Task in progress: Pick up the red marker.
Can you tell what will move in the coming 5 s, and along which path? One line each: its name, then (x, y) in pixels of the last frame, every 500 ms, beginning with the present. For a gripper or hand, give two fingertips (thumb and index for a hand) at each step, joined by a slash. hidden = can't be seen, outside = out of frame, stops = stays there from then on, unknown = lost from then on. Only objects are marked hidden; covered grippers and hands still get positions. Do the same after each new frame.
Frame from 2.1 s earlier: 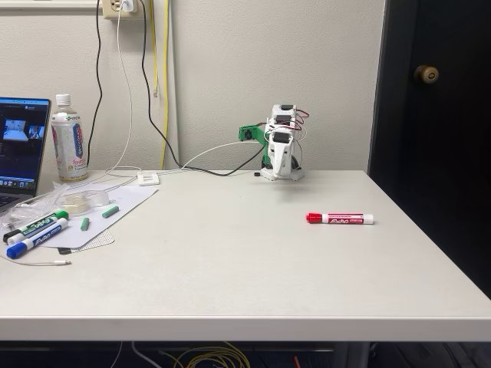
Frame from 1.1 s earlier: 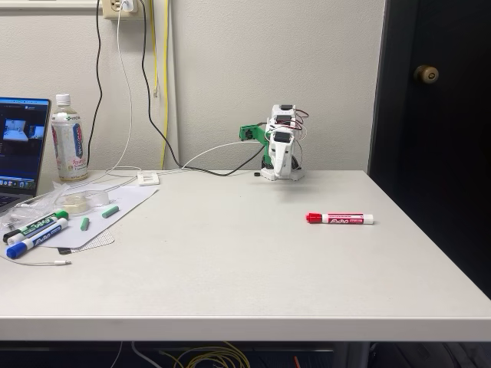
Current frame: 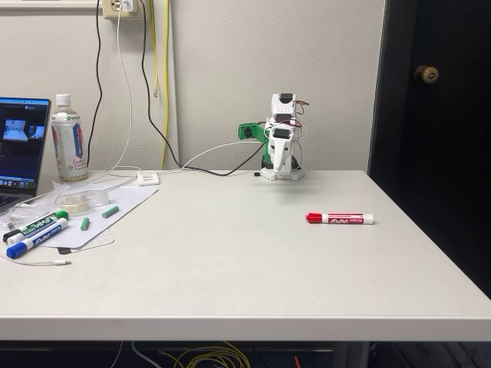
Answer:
white robot gripper: (277, 172)/(278, 170) (289, 174)/(291, 173) (302, 177)/(303, 175) (312, 180)/(315, 178) (317, 184)/(319, 182) (322, 188)/(323, 186) (328, 193)/(330, 191) (327, 192)/(329, 190) (321, 189)/(323, 186) (324, 189)/(327, 184) (331, 196)/(333, 192)

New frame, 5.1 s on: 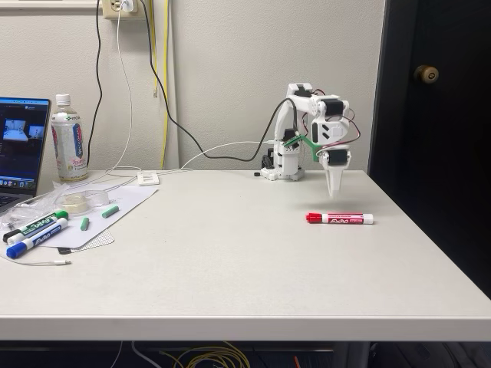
red marker: (340, 219) (340, 219) (340, 219) (341, 219) (340, 219) (339, 218) (337, 209) (335, 197) (328, 178) (307, 135) (291, 108)
white robot gripper: (332, 198)/(335, 193) (333, 206)/(334, 201) (334, 215)/(333, 208) (335, 224)/(333, 215) (334, 224)/(333, 216) (333, 224)/(332, 218) (331, 214)/(330, 208) (328, 202)/(328, 196) (321, 183)/(321, 178) (299, 137)/(300, 134) (283, 107)/(284, 109)

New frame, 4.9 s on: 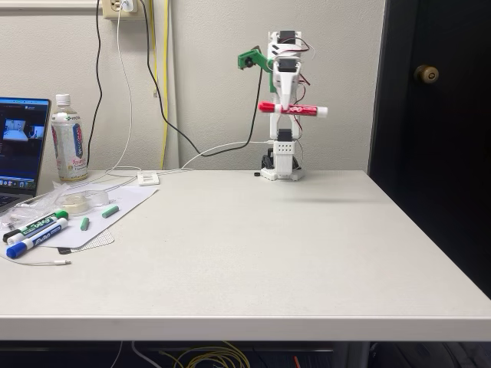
red marker: (292, 110) (284, 100) (276, 91) (271, 86) (272, 95) (271, 141) (240, 203) (242, 204) (244, 205) (247, 205) (250, 205)
white robot gripper: (285, 109)/(285, 110) (276, 98)/(278, 102) (268, 88)/(271, 94) (263, 82)/(266, 89) (264, 85)/(267, 90) (270, 92)/(271, 94) (272, 94)/(273, 96) (273, 99)/(274, 100) (273, 104)/(275, 104) (267, 109)/(268, 108) (259, 110)/(261, 110)
human hand: outside outside outside (160, 142)/(172, 121) (266, 101)/(282, 84) (263, 145)/(278, 132) (228, 205)/(242, 195) (200, 193)/(215, 179) (173, 181)/(187, 164) (89, 162)/(101, 143) outside

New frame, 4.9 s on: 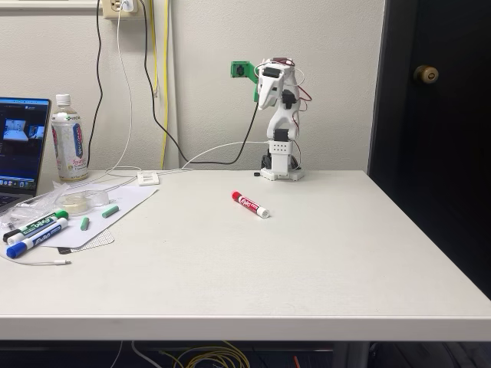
white robot gripper: (259, 109)/(262, 108) (258, 117)/(260, 116) (256, 135)/(259, 133) (257, 149)/(260, 147) (260, 156)/(265, 155) (253, 165)/(263, 163) (244, 173)/(259, 169) (238, 180)/(257, 175) (240, 182)/(258, 177) (242, 184)/(259, 180) (242, 186)/(259, 180)

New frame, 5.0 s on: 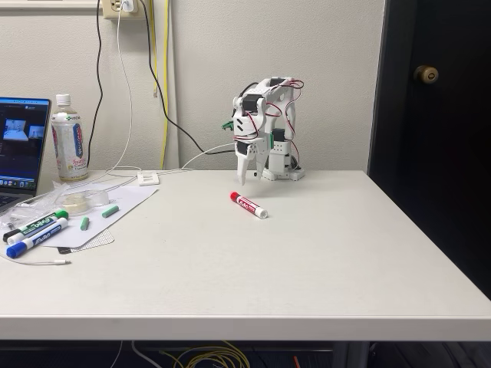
red marker: (249, 205) (249, 205) (249, 205) (247, 205) (243, 206) (243, 206) (243, 206) (245, 206) (250, 204) (255, 200) (262, 178)
white robot gripper: (242, 186)/(259, 180) (241, 187)/(257, 181) (237, 191)/(253, 185) (240, 196)/(256, 190) (240, 198)/(256, 192) (238, 197)/(254, 190) (235, 200)/(251, 193) (235, 207)/(251, 200) (239, 207)/(253, 201) (246, 203)/(257, 196) (253, 181)/(263, 175)

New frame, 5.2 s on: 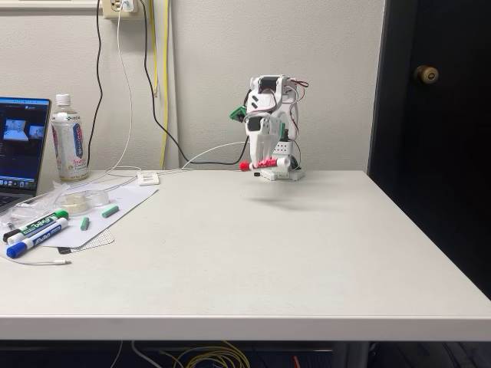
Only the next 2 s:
red marker: (265, 164) (275, 130) (288, 110) (293, 108) (298, 106)
white robot gripper: (255, 167)/(265, 163) (269, 130)/(275, 130) (283, 107)/(286, 110) (288, 105)/(290, 109) (294, 102)/(295, 107)

